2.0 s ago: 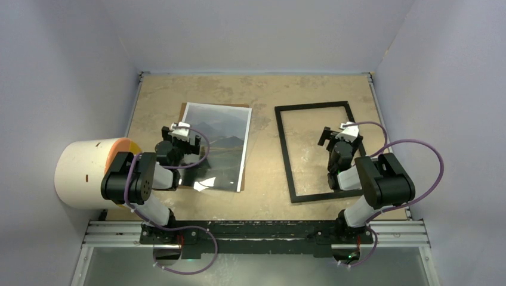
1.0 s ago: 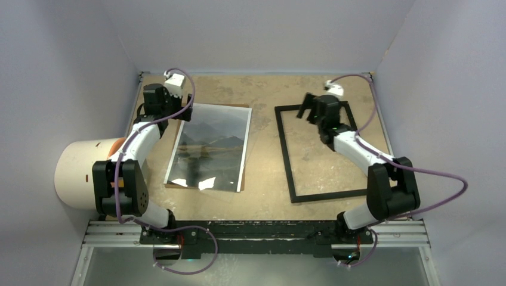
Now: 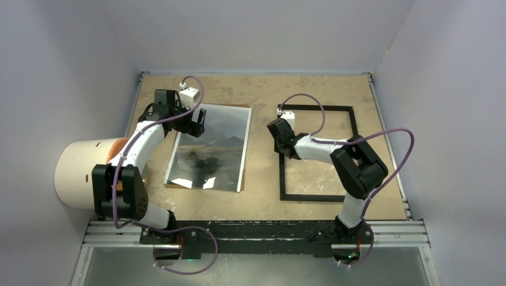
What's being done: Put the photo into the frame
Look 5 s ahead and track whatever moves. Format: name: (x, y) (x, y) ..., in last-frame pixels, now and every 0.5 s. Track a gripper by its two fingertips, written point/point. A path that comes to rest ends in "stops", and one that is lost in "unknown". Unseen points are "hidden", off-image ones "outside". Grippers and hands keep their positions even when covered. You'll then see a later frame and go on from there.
wooden picture frame: (319, 152) (292, 137) (269, 124) (262, 119) (271, 123) (297, 127) (297, 136) (293, 140) (287, 145) (285, 148) (285, 150)
robot's left gripper: (184, 123)/(204, 130) (192, 126)/(211, 134) (195, 119)/(213, 127) (194, 118)/(212, 127) (193, 118)/(212, 127) (193, 118)/(212, 126) (195, 118)/(214, 128) (194, 125)/(212, 135) (197, 133)/(214, 146) (198, 135)/(214, 149) (195, 135)/(211, 150)
robot's right gripper: (281, 146)/(282, 146) (254, 126)/(257, 126) (237, 99)/(240, 100) (248, 92)/(249, 95) (273, 90)/(272, 96) (308, 87)/(309, 105) (313, 109)/(322, 122) (317, 129)/(325, 135) (317, 142)/(326, 148) (316, 148)/(327, 153) (324, 145)/(328, 147)

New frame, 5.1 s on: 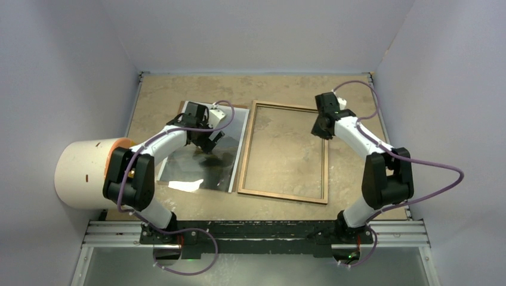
robot's left gripper: (194, 133)/(211, 147) (161, 114)/(183, 123) (152, 121)/(173, 130) (154, 123)/(175, 132) (156, 123)/(176, 131) (157, 121)/(176, 130) stops
robot's right gripper: (316, 134)/(320, 136) (229, 133)/(235, 134) (234, 142)/(241, 143) (240, 135)/(253, 139) (242, 115)/(252, 122) (239, 115)/(247, 120) (237, 113)/(245, 117) (231, 108)/(241, 111) (230, 112)/(242, 112) (227, 113)/(240, 111) (229, 117)/(244, 113)

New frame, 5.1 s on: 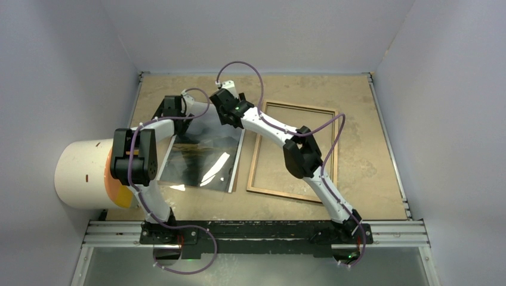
robot's left gripper: (160, 120)/(178, 130) (160, 120)/(178, 130) (160, 120)/(178, 130) (155, 122)/(173, 132) (149, 123)/(168, 132) (150, 123)/(169, 132) (151, 123)/(169, 132) (151, 123)/(169, 132) (156, 121)/(173, 132) stops
robot's right gripper: (228, 117)/(244, 113) (231, 121)/(246, 118) (232, 111)/(243, 115) (240, 113)/(252, 117) (239, 115)/(252, 119) (232, 114)/(244, 118) (235, 115)/(248, 118) (238, 115)/(251, 119) (237, 114)/(249, 116) (231, 107)/(243, 109) (224, 98)/(234, 101)

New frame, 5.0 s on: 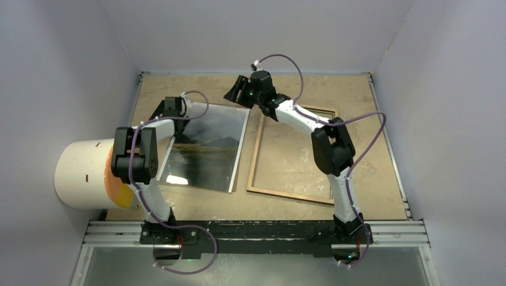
clear plastic sheet: (203, 147) (204, 146) (204, 146) (206, 146) (257, 145) (293, 146) (294, 149) (294, 150) (293, 150) (294, 148) (297, 147)
robot's left gripper: (156, 122)/(173, 132) (156, 122)/(173, 132) (156, 122)/(173, 132) (157, 121)/(174, 132) (164, 114)/(181, 126) (207, 119)/(219, 136) (206, 121)/(218, 138) (195, 108)/(209, 123) (191, 112)/(205, 127) (190, 115)/(205, 130) (220, 123)/(232, 140)
robot's right gripper: (224, 98)/(234, 101) (234, 115)/(243, 119) (236, 115)/(241, 121) (237, 125)/(237, 125) (276, 100)/(276, 100) (299, 124)/(311, 132) (297, 135)/(313, 147) (280, 153)/(292, 166) (271, 146)/(276, 156) (277, 134)/(277, 134) (318, 117)/(318, 117)

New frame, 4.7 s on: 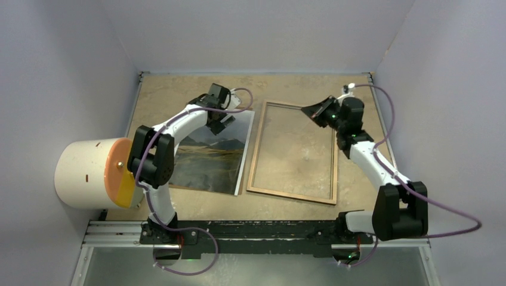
wooden picture frame: (295, 151) (295, 151) (295, 151) (295, 151) (295, 151) (295, 151) (295, 151) (290, 152) (284, 155) stops
mountain landscape photo: (211, 148) (211, 148) (211, 148) (207, 144) (198, 137) stops
clear plastic sheet: (296, 145) (298, 148) (299, 147) (299, 147) (303, 143) (319, 127) (318, 128) (311, 132) (301, 138) (292, 130) (286, 135)
brown backing board: (211, 148) (211, 148) (211, 148) (207, 144) (197, 137) stops
robot's left gripper: (201, 113)/(214, 129) (230, 136)/(241, 154) (236, 150)/(246, 168) (232, 144)/(241, 163) (233, 130)/(243, 149) (243, 146)/(253, 163) (247, 146)/(257, 162) (243, 152)/(252, 166) (235, 155)/(244, 170) (209, 102)/(227, 117) (195, 110)/(214, 123)
robot's right gripper: (302, 109)/(302, 109) (321, 125)/(321, 125) (326, 123)/(326, 123) (327, 123)/(327, 123) (330, 115)/(330, 115) (340, 107)/(340, 107) (334, 114)/(334, 114) (330, 116)/(330, 116) (319, 121)/(319, 121) (296, 111)/(296, 111) (288, 124)/(288, 124)

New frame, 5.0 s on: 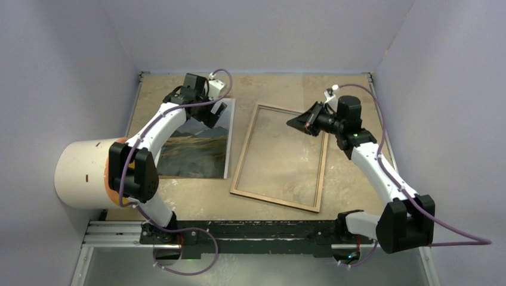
clear plastic sheet: (285, 136) (283, 153) (283, 156) (283, 155) (283, 152) (280, 150) (278, 149) stops
robot's left gripper: (195, 110)/(215, 122) (196, 117)/(214, 129) (200, 119)/(218, 133) (205, 122)/(222, 136) (212, 132)/(228, 146) (219, 132)/(233, 147) (222, 133)/(235, 149) (222, 134)/(235, 150) (223, 135)/(236, 152) stops
robot's right gripper: (288, 122)/(288, 122) (300, 142)/(300, 142) (305, 148)/(305, 148) (308, 150)/(308, 150) (307, 141)/(307, 141) (302, 135)/(302, 135) (299, 135)/(299, 135) (298, 134)/(298, 134) stops

